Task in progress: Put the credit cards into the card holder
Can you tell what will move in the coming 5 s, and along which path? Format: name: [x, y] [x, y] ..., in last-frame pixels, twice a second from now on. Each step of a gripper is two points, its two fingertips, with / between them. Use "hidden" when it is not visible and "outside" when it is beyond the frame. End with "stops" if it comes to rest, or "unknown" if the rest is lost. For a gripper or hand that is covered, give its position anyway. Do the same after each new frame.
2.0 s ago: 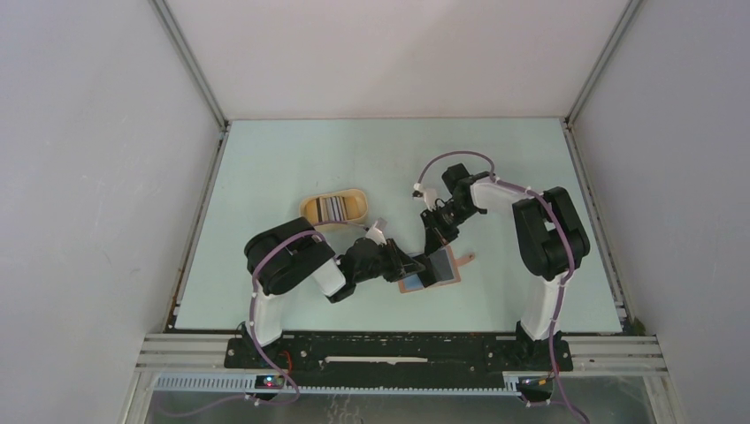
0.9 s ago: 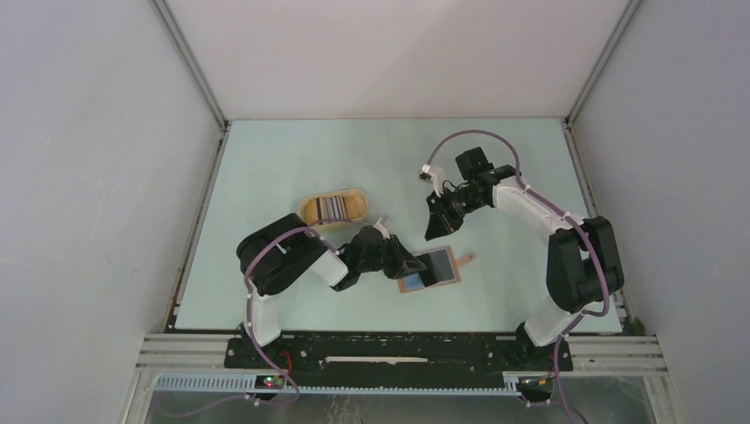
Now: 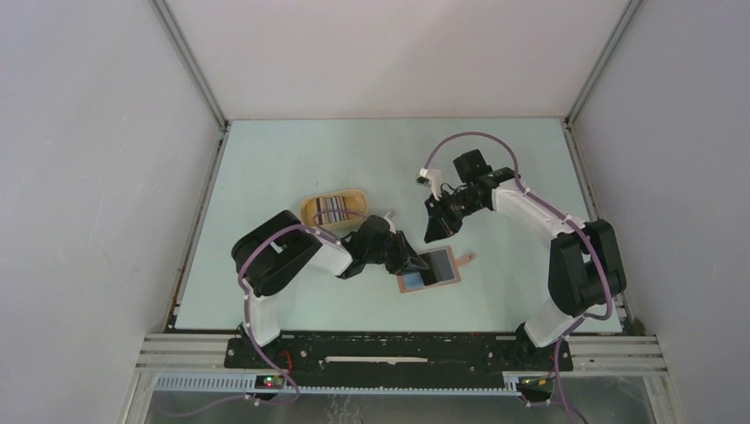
black credit card: [427, 271] [427, 271] hidden hidden hidden hidden hidden hidden hidden [443, 264] [444, 264]
robot's left gripper: [425, 269]/[427, 268] [425, 270]/[429, 267] [424, 269]/[430, 266] [425, 269]/[430, 266] [425, 269]/[430, 266] [425, 268]/[431, 265] [424, 267]/[431, 263] [418, 266]/[425, 262] [403, 257]/[410, 255] [407, 253]/[408, 254] [413, 262]/[413, 262]
robot's right gripper: [425, 240]/[426, 239] [425, 257]/[425, 255] [414, 283]/[413, 283] [411, 277]/[411, 277] [414, 277]/[414, 277] [417, 276]/[417, 276] [422, 272]/[422, 272] [428, 268]/[428, 268] [429, 262]/[429, 262] [421, 258]/[421, 258] [423, 266]/[423, 266]

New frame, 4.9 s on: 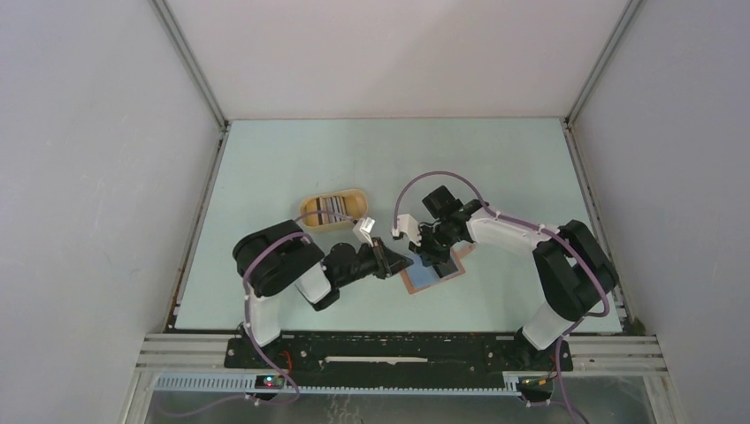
robot's left gripper: [412, 260]/[412, 260] [411, 266]/[411, 266] [413, 265]/[413, 265] [412, 264]/[412, 264] [412, 264]/[412, 264] [413, 264]/[413, 264] [413, 263]/[414, 262] [399, 233]/[401, 234] [354, 222]/[379, 229] [362, 235]/[385, 244] [362, 234]/[385, 243]
robot's right gripper: [424, 265]/[424, 265] [425, 264]/[425, 264] [428, 258]/[428, 258] [427, 257]/[427, 257] [431, 261]/[431, 261] [434, 266]/[434, 266] [436, 261]/[436, 261] [442, 235]/[445, 224] [447, 244]/[456, 233] [451, 256]/[460, 251] [451, 259]/[459, 255]

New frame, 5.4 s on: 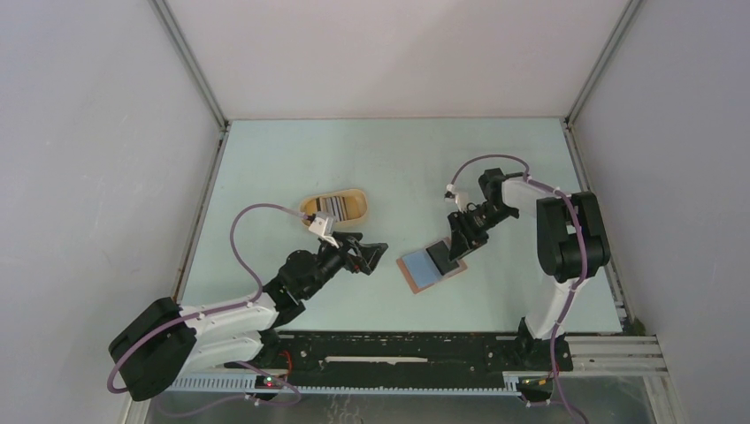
robot's left gripper: [362, 234]/[385, 243] [363, 234]/[385, 243] [344, 227]/[369, 232] [309, 206]/[340, 202] [285, 219]/[306, 204] stops
robot's right gripper: [449, 259]/[456, 257] [448, 257]/[454, 255] [450, 232]/[457, 218] [416, 219]/[425, 199] [341, 207]/[354, 199] [326, 197]/[343, 194] [329, 203]/[349, 201] [323, 208]/[342, 209] [319, 209]/[335, 214] [322, 208]/[337, 213] [326, 207]/[340, 213]

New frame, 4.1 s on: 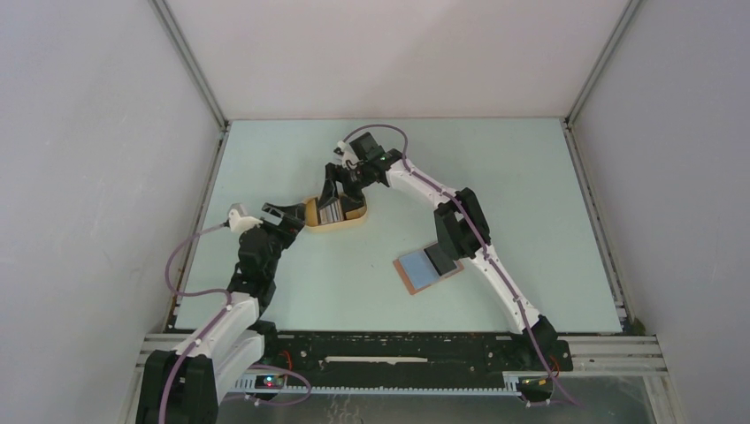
black credit card: [345, 207] [345, 207] [345, 207] [345, 207] [345, 207] [346, 207] [348, 203] [351, 194] [365, 195] [409, 213] [433, 223]
robot's left gripper: [287, 223]/[301, 205] [287, 222]/[301, 204] [287, 221]/[300, 203] [286, 220]/[300, 202] [286, 220]/[300, 202] [286, 220]/[300, 202] [286, 220]/[300, 202] [286, 219]/[300, 202] [298, 218]/[313, 205] [353, 218]/[363, 227] [407, 223]/[412, 235]
robot's right gripper: [319, 209]/[335, 214] [323, 208]/[338, 213] [327, 207]/[342, 212] [333, 205]/[346, 209] [338, 203]/[349, 207] [345, 205]/[348, 206] [349, 205]/[349, 205] [355, 194]/[355, 194] [366, 192]/[366, 192] [418, 210]/[418, 210] [439, 220]/[439, 220]

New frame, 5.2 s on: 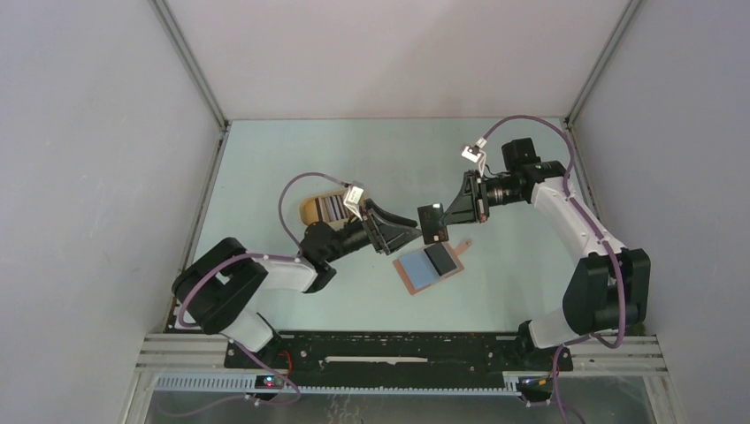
black credit card: [432, 224] [429, 227] [433, 233] [435, 233] [436, 235] [438, 244] [439, 252] [438, 255] [437, 259] stops
robot's left gripper: [417, 223]/[421, 231] [426, 227]/[426, 227] [430, 233]/[430, 233] [431, 234]/[431, 234] [410, 243]/[415, 247] [413, 255]/[414, 255] [413, 266]/[413, 266] stops
robot's right gripper: [439, 221]/[439, 221] [434, 226]/[434, 226] [436, 226]/[436, 223] [439, 221]/[439, 221] [444, 221]/[444, 221] [447, 232]/[447, 232] [442, 240]/[442, 240] [439, 243]/[439, 243] [438, 247]/[438, 247] stops

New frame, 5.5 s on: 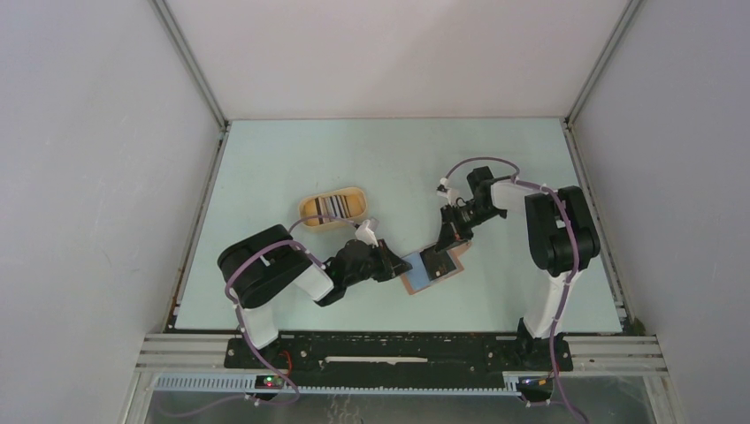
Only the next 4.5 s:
black credit card: [435, 262] [433, 263] [432, 264] [430, 265] [428, 267] [426, 268] [425, 269] [423, 269] stops
robot's left gripper: [410, 266]/[410, 266] [410, 266]/[410, 266] [409, 266]/[409, 266] [409, 266]/[409, 266] [410, 266]/[410, 266] [406, 262]/[408, 262] [400, 270]/[402, 270] [399, 273]/[401, 273] stops
robot's right gripper: [435, 251]/[435, 251] [433, 252]/[433, 252] [433, 253]/[433, 253] [431, 254]/[431, 254] [426, 256]/[426, 256] [424, 257]/[426, 257] [424, 257]/[430, 255] [425, 260]/[430, 257] [416, 268]/[421, 266] [419, 264]/[424, 261]

